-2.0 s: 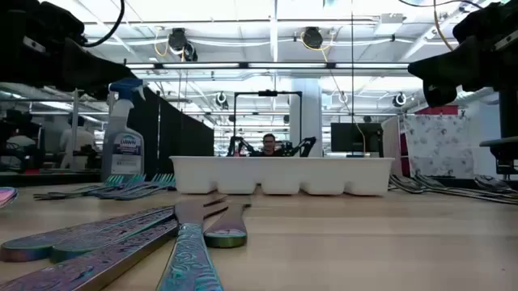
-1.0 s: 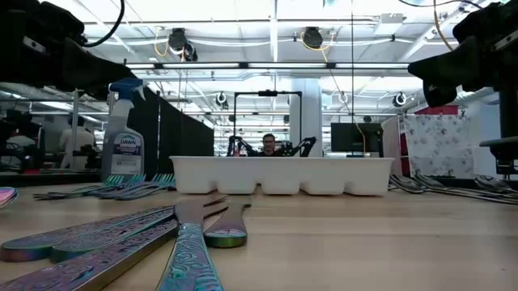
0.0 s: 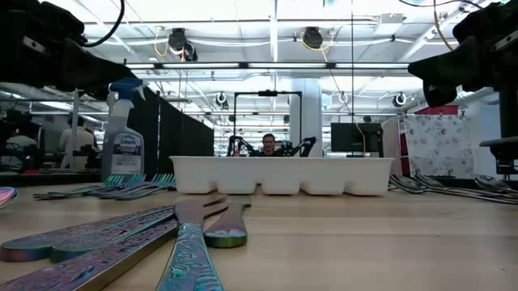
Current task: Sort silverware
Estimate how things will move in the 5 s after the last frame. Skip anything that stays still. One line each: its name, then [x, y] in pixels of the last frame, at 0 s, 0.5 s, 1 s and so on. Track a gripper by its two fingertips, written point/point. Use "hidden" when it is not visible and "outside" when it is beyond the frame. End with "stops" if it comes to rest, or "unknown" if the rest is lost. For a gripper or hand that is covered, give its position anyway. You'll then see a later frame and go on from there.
robot's left gripper: [129, 71]/[129, 71] [129, 71]/[129, 71] [129, 71]/[129, 71] [129, 71]/[129, 71] [129, 71]/[129, 71] [129, 71]/[129, 71] [128, 71]/[128, 71] [129, 71]/[129, 71] [129, 64]/[129, 64] outside outside
robot's right gripper: [408, 70]/[408, 70] [408, 70]/[408, 70] [408, 70]/[408, 70] [408, 70]/[408, 70] [408, 70]/[408, 70] [408, 70]/[408, 70] [408, 70]/[408, 70] [408, 70]/[408, 70] [408, 68]/[408, 68] [408, 64]/[408, 64] [408, 55]/[408, 55]

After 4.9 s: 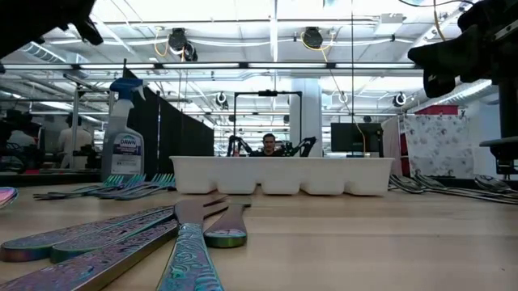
robot's left gripper: outside outside outside [190, 16]/[190, 16] [188, 6]/[188, 6] [182, 25]/[182, 25] [164, 69]/[164, 69] [128, 57]/[134, 53] [96, 93]/[116, 89] [92, 149]/[113, 150] [77, 169]/[97, 172]
robot's right gripper: [408, 55]/[408, 55] [405, 58]/[405, 58] [405, 46]/[405, 46] outside outside [382, 22]/[382, 22] [375, 86]/[375, 86] [381, 91]/[381, 91] [345, 34]/[345, 34] outside [376, 3]/[376, 3]

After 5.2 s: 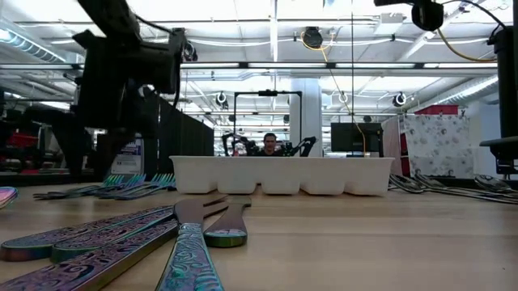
iridescent fork: [86, 189] [83, 189] [99, 167] [126, 131] [181, 137] hidden hidden hidden hidden hidden hidden
robot's left gripper: [80, 182]/[100, 185] [78, 192]/[93, 194] [79, 193]/[80, 193] [134, 135]/[134, 135] [212, 139]/[212, 139] [222, 180]/[225, 179] [208, 124]/[221, 118] [159, 132]/[174, 130] [218, 145]/[231, 140] [217, 177]/[231, 173] [227, 168]/[235, 166]
robot's right gripper: [374, 6]/[374, 6] [363, 12]/[363, 12] [360, 17]/[360, 17] stops

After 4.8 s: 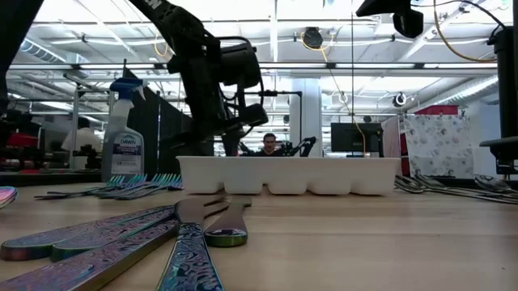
robot's left gripper: [219, 183]/[230, 180] [211, 166]/[217, 165] [212, 176]/[218, 175] [214, 191]/[219, 191] [224, 165]/[224, 165] [209, 160]/[209, 160] [214, 159]/[218, 159] [196, 154]/[209, 154] [123, 131]/[137, 133] [93, 169]/[112, 171] [89, 193]/[117, 193]
robot's right gripper: [356, 14]/[356, 14] [356, 15]/[356, 15] [356, 14]/[356, 14] [356, 14]/[356, 14] [356, 14]/[356, 14] [356, 14]/[356, 14] [355, 14]/[355, 14] [355, 15]/[355, 15] [362, 33]/[362, 33] [360, 40]/[361, 41] [351, 43]/[354, 48]

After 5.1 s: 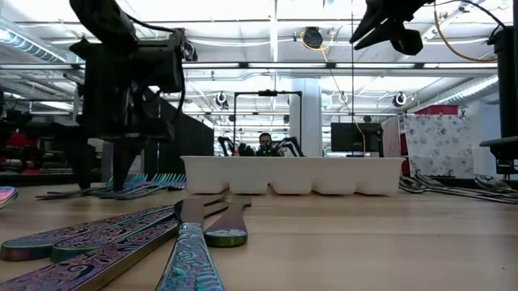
iridescent fork: [89, 191] [91, 190] [118, 170] [144, 150] hidden hidden hidden hidden hidden hidden hidden
iridescent fork: [105, 188] [97, 188] [120, 166] [143, 145] hidden hidden hidden hidden hidden hidden hidden
robot's left gripper: [87, 196]/[115, 195] [98, 199]/[106, 199] [106, 186]/[107, 186] [149, 151]/[150, 151] [197, 127]/[198, 127] [212, 168]/[213, 167] [218, 174]/[222, 173] [217, 153]/[228, 149] [223, 136]/[232, 132] [224, 150]/[232, 146] [230, 154]/[238, 149]
robot's right gripper: [351, 45]/[354, 49] [346, 43]/[349, 48] [346, 43]/[349, 48] [345, 42]/[348, 47] [345, 42]/[348, 47] [343, 40]/[346, 44] stops

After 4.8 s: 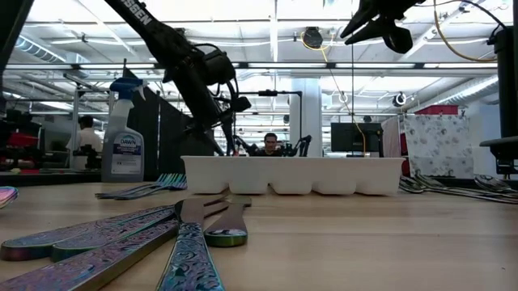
robot's left gripper: [227, 158]/[235, 154] [236, 143]/[239, 141] [238, 154]/[238, 154] [240, 152]/[240, 152] [234, 162]/[234, 162] [229, 163]/[229, 163] [227, 163]/[227, 163] [178, 130]/[182, 129] [152, 163]/[180, 162] [152, 186]/[177, 188] [156, 170]/[175, 170]

